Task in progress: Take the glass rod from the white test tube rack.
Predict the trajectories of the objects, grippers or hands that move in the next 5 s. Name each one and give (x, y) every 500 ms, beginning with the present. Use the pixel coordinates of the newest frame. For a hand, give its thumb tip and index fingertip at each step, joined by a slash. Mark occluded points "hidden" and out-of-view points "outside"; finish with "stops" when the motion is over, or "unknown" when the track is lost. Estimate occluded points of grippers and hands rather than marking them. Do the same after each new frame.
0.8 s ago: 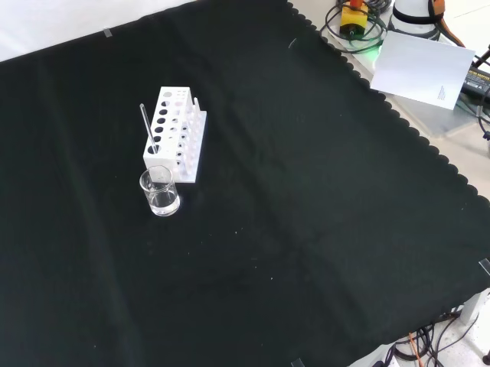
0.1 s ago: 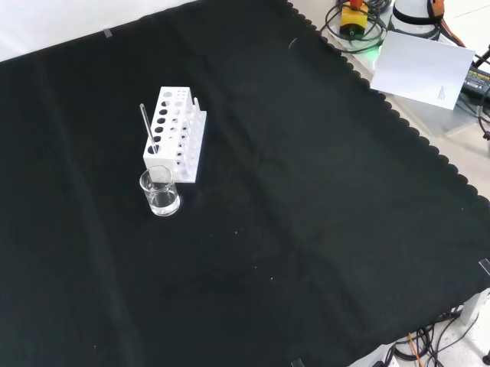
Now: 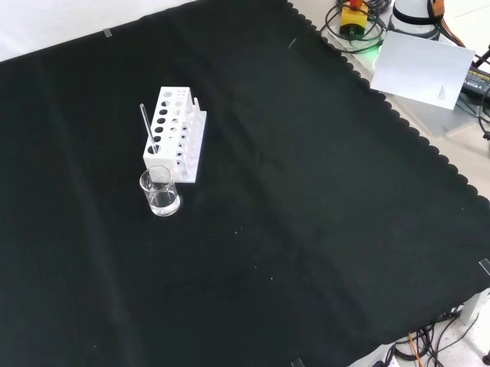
white robot hand: outside outside outside (202, 7)/(145, 0) (190, 36)/(139, 32) (184, 62)/(137, 62) (178, 86)/(136, 90) (170, 102)/(135, 107) (160, 104)/(126, 110) (155, 106)/(122, 111) (156, 112)/(124, 119)

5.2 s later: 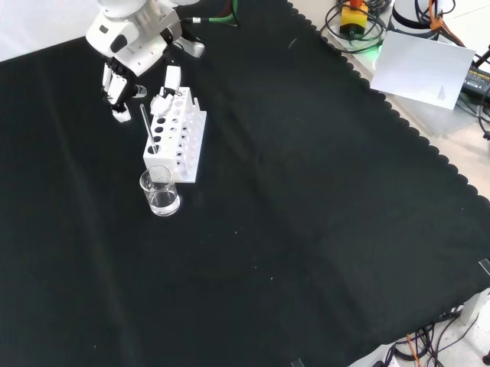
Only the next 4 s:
thin clear glass rod: (152, 139) (152, 139) (152, 139) (152, 139) (152, 139) (156, 138) (149, 127) (150, 105) (154, 83)
white robot hand: (157, 114)/(125, 120) (155, 119)/(126, 124) (155, 116)/(132, 121) (159, 115)/(139, 120) (162, 119)/(141, 122) (158, 117)/(151, 118) (152, 99)/(142, 102) (155, 73)/(144, 72) (163, 46)/(151, 44)

